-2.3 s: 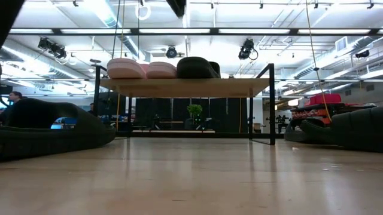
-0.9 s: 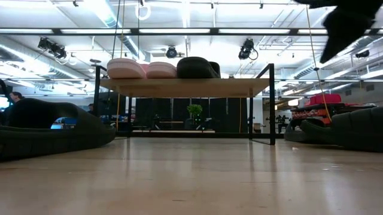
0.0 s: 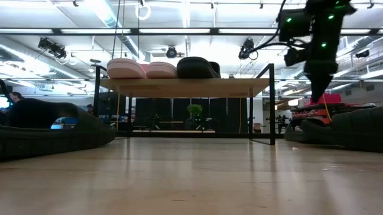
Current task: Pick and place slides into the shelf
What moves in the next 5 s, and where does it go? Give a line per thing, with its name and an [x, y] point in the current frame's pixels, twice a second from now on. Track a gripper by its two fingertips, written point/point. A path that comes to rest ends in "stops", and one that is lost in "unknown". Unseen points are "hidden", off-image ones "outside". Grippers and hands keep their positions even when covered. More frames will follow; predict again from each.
black slide sandal: [311, 131] [311, 131] [311, 131] [299, 131] [304, 116] [310, 82] [285, 27] [251, 51] [242, 57] [237, 58] [238, 64]
robot's right gripper: [315, 104]/[315, 100] [315, 115]/[315, 112] [311, 123]/[309, 118] [297, 121]/[297, 118] [298, 116]/[298, 116] [308, 76]/[308, 76] [278, 15]/[278, 15] [247, 47]/[247, 47] [241, 45]/[241, 45] [241, 56]/[241, 56] [240, 52]/[240, 52]

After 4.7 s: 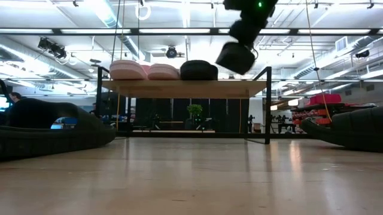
black slide sandal: [235, 58] [241, 68] [241, 70] stops
black slide with ribbed strap: [49, 131] [49, 131] [49, 131] [49, 131] [49, 131] [58, 132] [84, 132] [97, 133] stops
robot's left gripper: outside outside outside outside outside [12, 119]/outside [47, 132]/[38, 140] [70, 101]/[70, 102] [85, 88]/[68, 93] stops
robot's right gripper: [239, 47]/[239, 47] [240, 60]/[240, 60] [239, 73]/[240, 72] [237, 71]/[239, 67] [251, 6]/[252, 12] outside outside outside outside/[357, 7] outside outside

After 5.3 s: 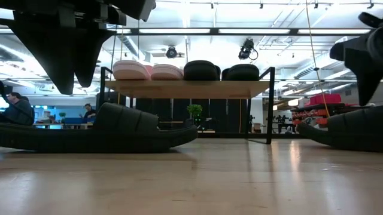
black slide with ribbed strap: [350, 130] [347, 130] [316, 79] [290, 57] [275, 97] [260, 109] [243, 128] [244, 129] [240, 129] [231, 130] [230, 130]
robot's left gripper: [84, 86]/[67, 94] [84, 86]/[68, 94] [84, 87]/[70, 94] [83, 88]/[71, 93] [81, 88]/[70, 93] [82, 88]/[72, 93] [69, 86]/[57, 91] [59, 86]/[54, 88] [59, 86]/[55, 88] [58, 86]/[54, 87] [55, 85]/[52, 86]
robot's right gripper: outside/[364, 105] [356, 122]/[343, 115] [331, 69]/[329, 69] [253, 53]/[253, 53] [236, 106]/[236, 105] [236, 92]/[236, 90] [266, 38]/[264, 44] [243, 114]/[242, 114] [228, 147]/[228, 147] [212, 132]/[212, 132] [224, 131]/[224, 131]

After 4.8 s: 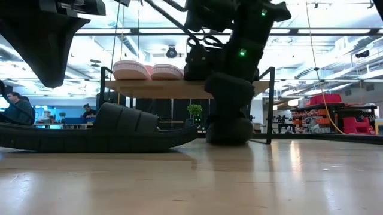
black slide with ribbed strap: [97, 133] [97, 133] [97, 133] [97, 133] [97, 133] [100, 133] [124, 110] [169, 44] [178, 59] [173, 63] [177, 65]
robot's left gripper: [57, 86]/[54, 87] [45, 83]/[41, 85] [34, 81]/[29, 83] [64, 81]/[46, 87] [105, 103]/[89, 118] [130, 105]/[118, 119] [173, 101]/[173, 102] [184, 51]/[185, 52] [182, 74]/[182, 75] [181, 76]/[181, 76] [194, 72]/[194, 72]
robot's right gripper: [216, 130]/[216, 130] [222, 130]/[222, 130] [234, 131]/[234, 131] [281, 82]/[281, 82] [334, 20]/[334, 20] [319, 25]/[318, 25] [315, 27]/[315, 27] outside outside outside outside/[360, 18]

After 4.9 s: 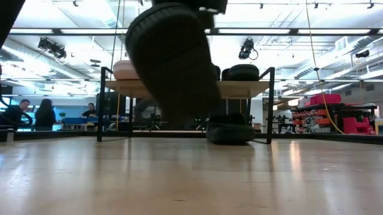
black slide with ribbed strap: [173, 63] [194, 73] [179, 112] [183, 117] [184, 127] [185, 131] stops
robot's left gripper: [185, 75]/[186, 75] [195, 83]/[195, 83] [179, 101]/[181, 104] [181, 105]/[183, 109] [178, 110]/[184, 117] [131, 81]/[131, 81] outside outside outside outside outside
robot's right gripper: outside [374, 65]/[334, 59] [381, 39]/[339, 41] [380, 39]/[339, 41] [380, 38]/[339, 41] [297, 24]/[294, 25] [192, 116]/[192, 116] [165, 136]/[165, 136] [173, 131]/[173, 131] [175, 100]/[175, 100] outside

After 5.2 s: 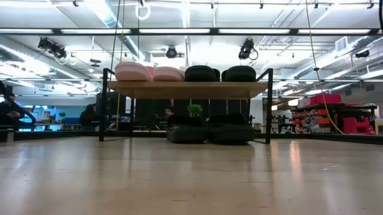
robot's left gripper: outside outside outside outside outside outside outside outside [95, 11]/[93, 8] [100, 24]/[98, 21] [99, 23]/[97, 20]
robot's right gripper: outside outside outside outside [283, 6]/[283, 7] outside [312, 15]/[311, 17] [322, 4]/[320, 5] [313, 24]/[313, 26] [311, 40]/[310, 41] [309, 36]/[308, 37]

